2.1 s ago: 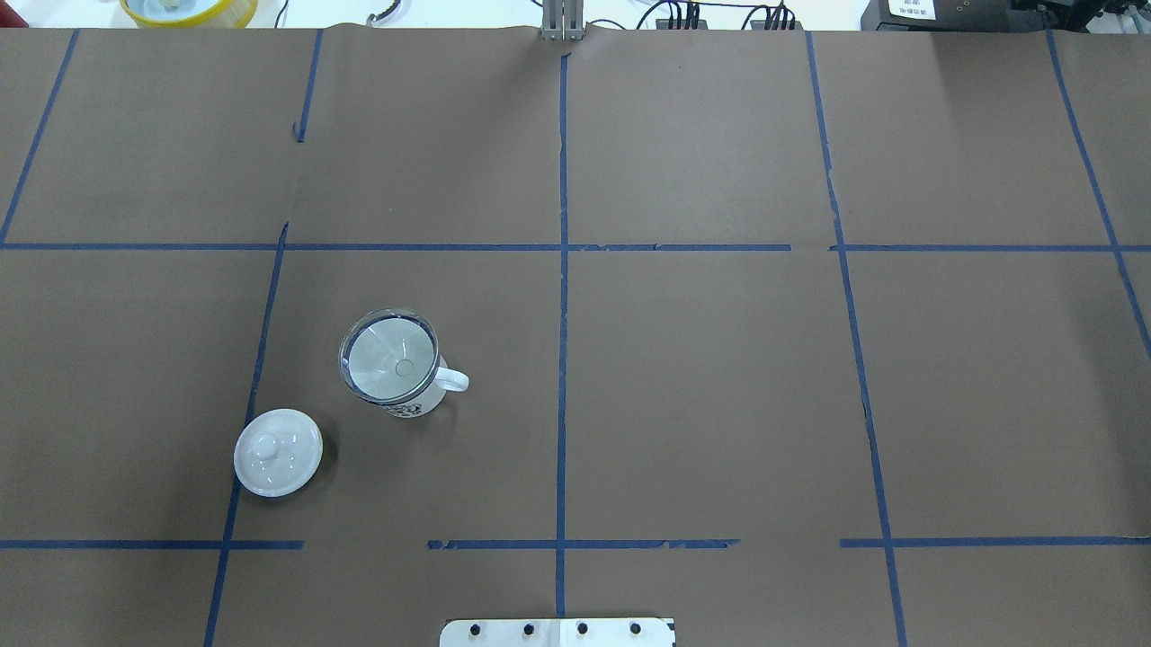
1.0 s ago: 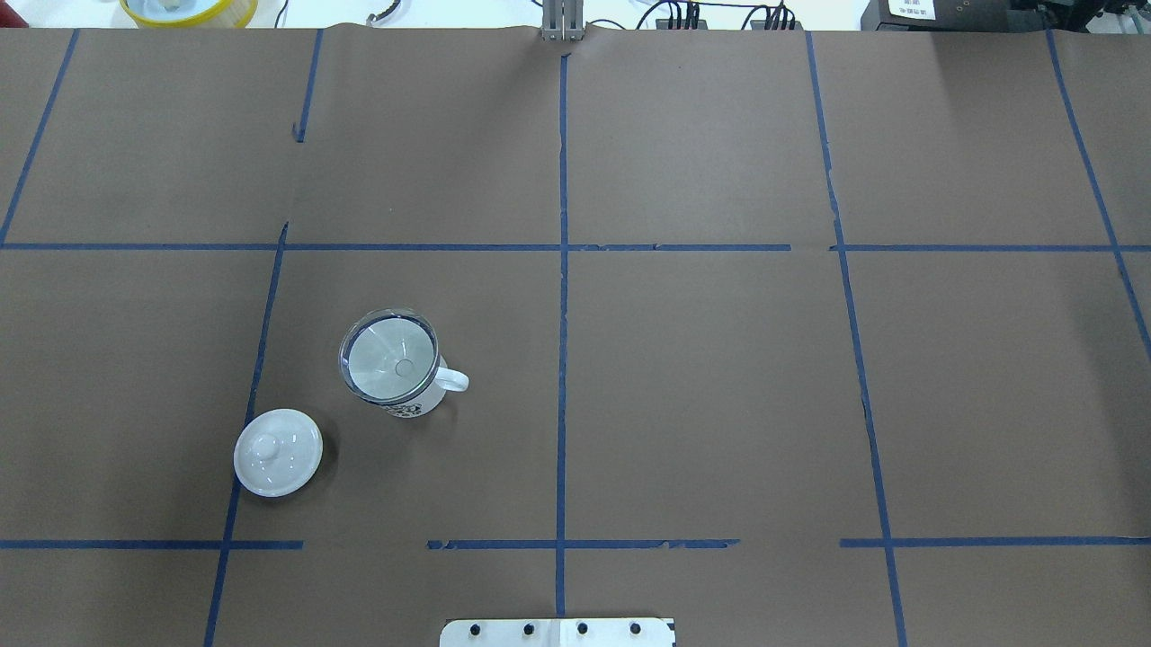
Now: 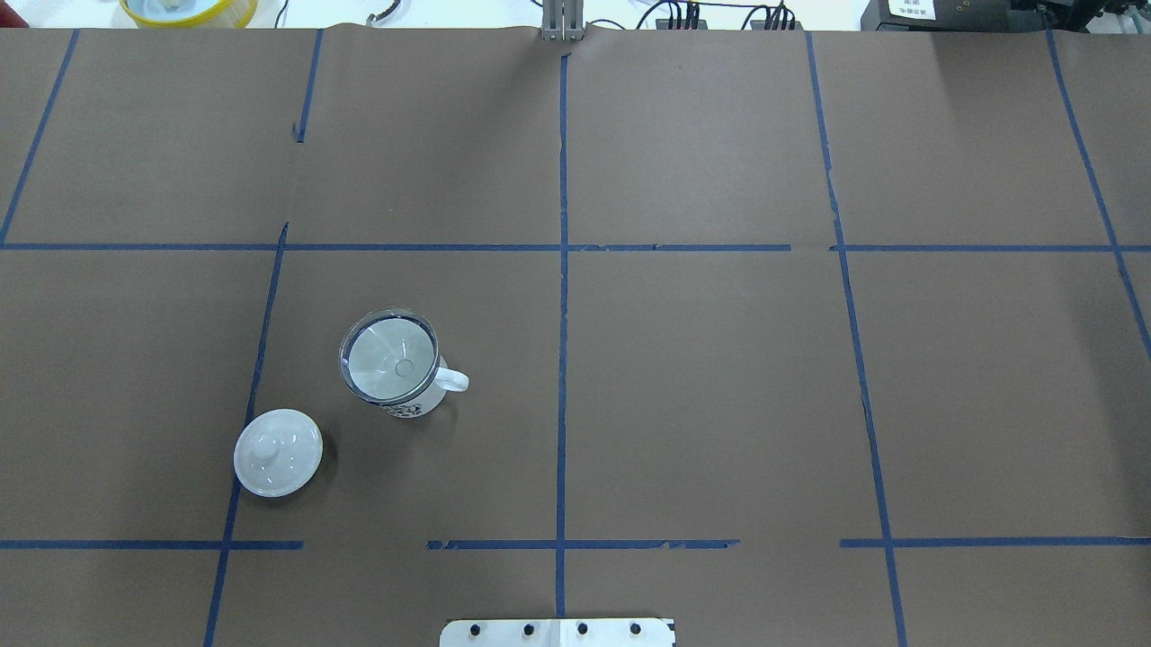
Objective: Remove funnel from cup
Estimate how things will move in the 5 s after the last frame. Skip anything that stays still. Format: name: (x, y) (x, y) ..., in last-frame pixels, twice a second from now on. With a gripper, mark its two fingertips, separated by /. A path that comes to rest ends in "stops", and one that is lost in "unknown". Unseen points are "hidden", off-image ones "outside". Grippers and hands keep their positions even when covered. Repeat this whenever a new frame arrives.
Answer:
clear funnel: (390, 358) (390, 358) (390, 358) (390, 358) (390, 358) (390, 358) (391, 359) (390, 360) (369, 321) (369, 258) (386, 172)
robot's left gripper: outside (114, 260)/(197, 230) (293, 309)/(373, 279) (380, 326)/(452, 299) (400, 348)/(463, 326) (413, 355)/(462, 337) (427, 358)/(457, 348) (438, 347)/(442, 346) (414, 297)/(418, 296) (426, 210)/(429, 208) (420, 122)/(423, 120)

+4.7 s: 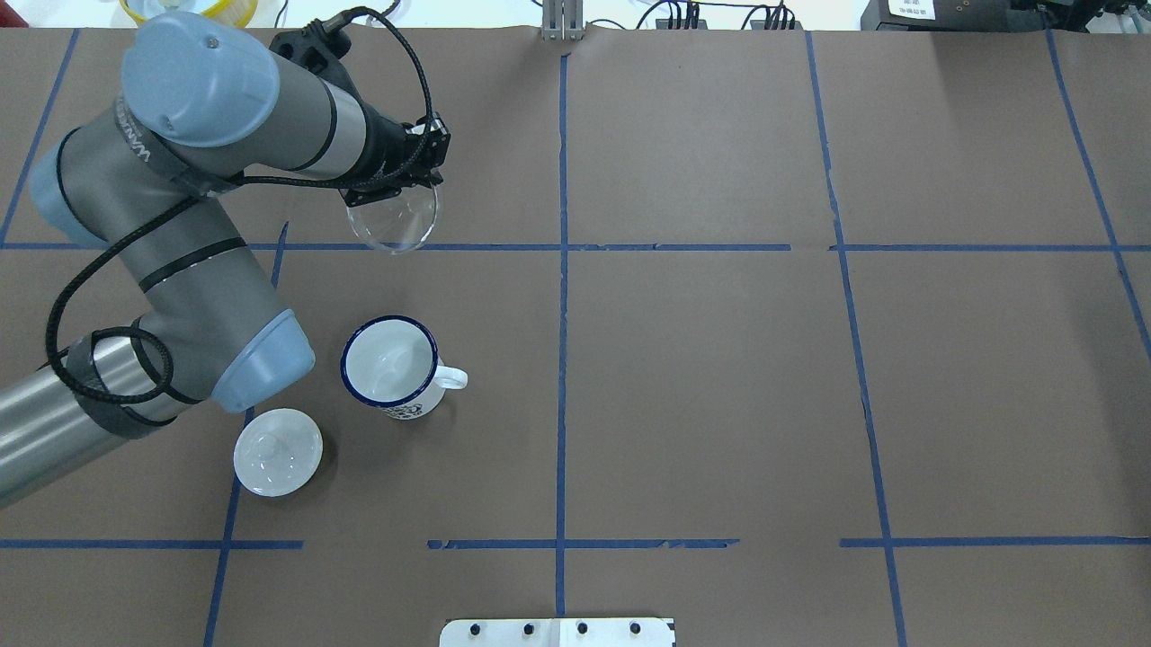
clear funnel: (392, 210) (382, 147) (380, 156) (378, 173) stops
robot's left gripper: (432, 174)/(434, 172) (405, 105)/(406, 102) (388, 124)/(389, 122) (388, 147)/(390, 144) (386, 153)/(387, 150) (380, 164)/(394, 137) (374, 200)/(406, 152) (289, 287)/(344, 246) (223, 397)/(288, 359) (243, 455)/(306, 422) (246, 463)/(305, 431)

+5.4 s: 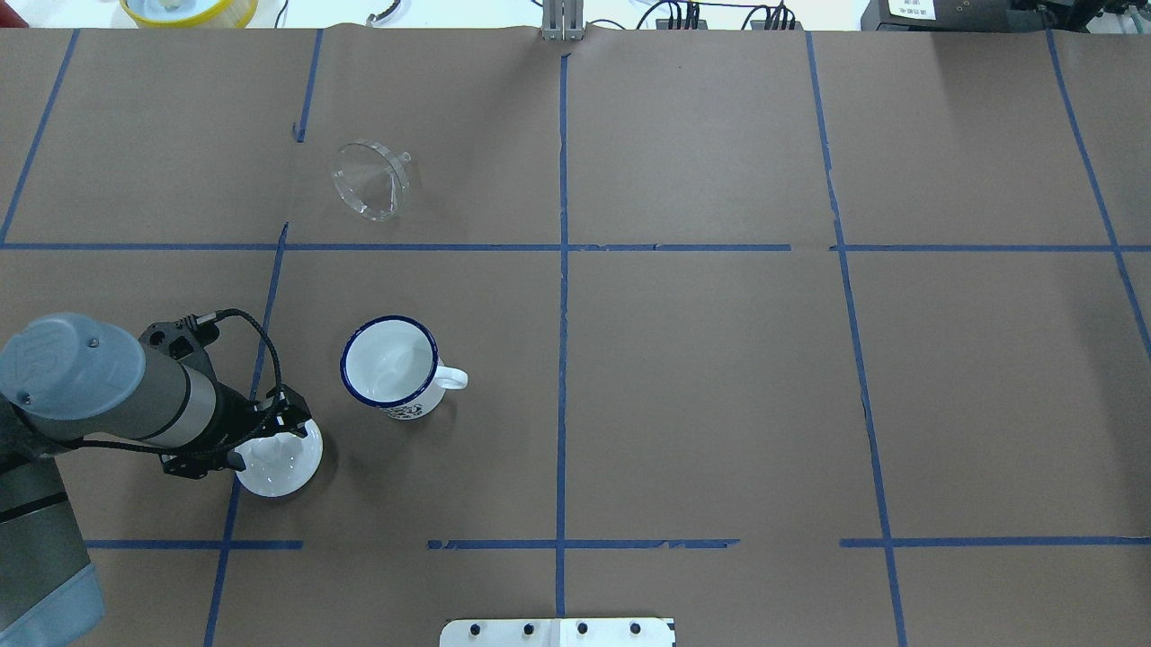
white lid with knob: (279, 451) (273, 440) (266, 425) (322, 360) (365, 342) (379, 343) (383, 350) (385, 352) (384, 355) stops
robot's left gripper: (246, 463)/(302, 433) (262, 456)/(289, 442) (247, 433)/(274, 417) (297, 362)/(325, 345) (355, 343)/(382, 326) (364, 345)/(390, 329) (368, 353)/(394, 337) (368, 354)/(394, 338) (369, 355)/(395, 339) (366, 358)/(392, 343) (363, 362)/(389, 346)

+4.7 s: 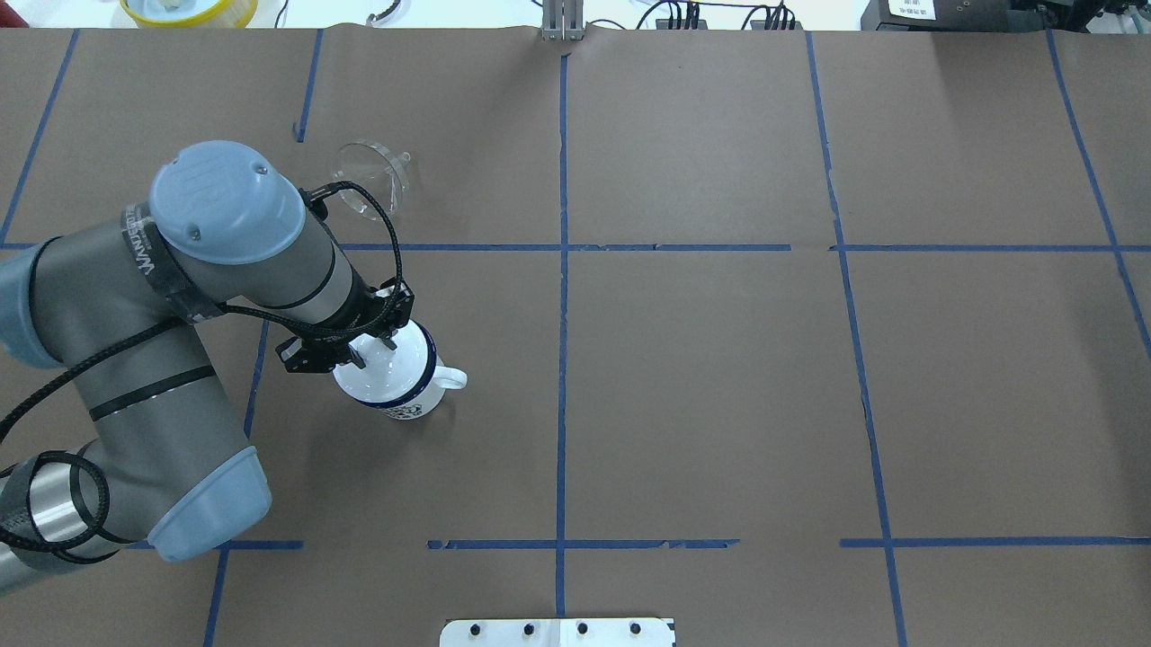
robot's left gripper: (363, 360)/(389, 345) (365, 363)/(391, 347) (366, 364)/(392, 349) (363, 369)/(402, 346) (333, 368)/(405, 332) (189, 296)/(271, 278) outside outside outside outside outside

